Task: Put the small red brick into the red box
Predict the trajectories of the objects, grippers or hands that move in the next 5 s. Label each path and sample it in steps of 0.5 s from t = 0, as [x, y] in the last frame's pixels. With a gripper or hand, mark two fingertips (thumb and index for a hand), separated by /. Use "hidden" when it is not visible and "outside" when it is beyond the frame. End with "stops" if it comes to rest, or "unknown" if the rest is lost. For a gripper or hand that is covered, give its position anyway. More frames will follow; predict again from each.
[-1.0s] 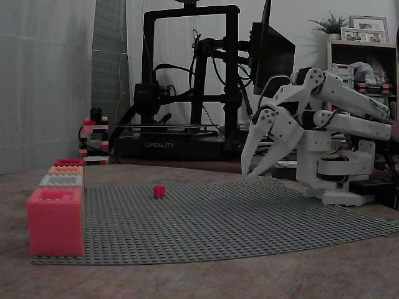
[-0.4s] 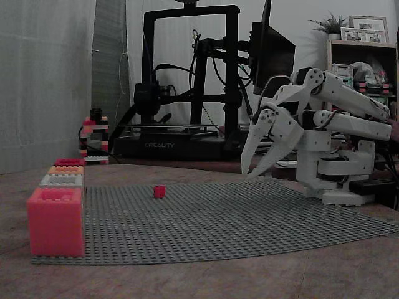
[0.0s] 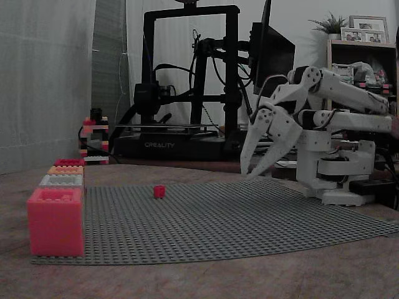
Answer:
small red brick: [160, 192] [160, 192] [160, 192] [160, 192] [160, 192] [118, 163] [82, 150] hidden hidden hidden hidden
human hand on the left: outside [334, 116]/[329, 123] [328, 121]/[323, 126] [327, 124]/[322, 128] [328, 124]/[322, 129] outside outside outside outside outside outside
human hand on the right: [387, 123]/[388, 117] [368, 108]/[370, 97] [358, 105]/[358, 95] [355, 105]/[356, 95] [354, 104]/[355, 95] [350, 106]/[351, 96] [348, 107]/[348, 99] [357, 112]/[357, 103] [369, 116]/[370, 108] [382, 121]/[382, 113] [388, 127]/[388, 120]
gripper: [246, 178]/[246, 178] [205, 151]/[192, 145] [172, 179]/[157, 174] [161, 189]/[149, 184] [164, 197]/[156, 195] [131, 175]/[128, 173] [76, 153]/[74, 149] [72, 154]/[67, 144] [87, 137]/[87, 137] [224, 170]/[224, 170] [248, 180]/[248, 180]

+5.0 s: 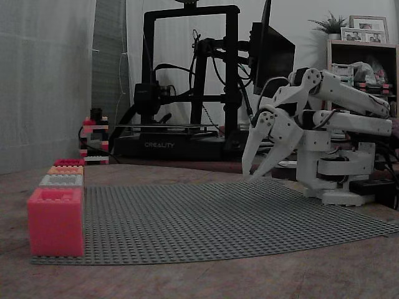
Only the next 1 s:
human hand on the right: [388, 127]/[388, 120] [388, 129]/[388, 123] [357, 145]/[353, 142]

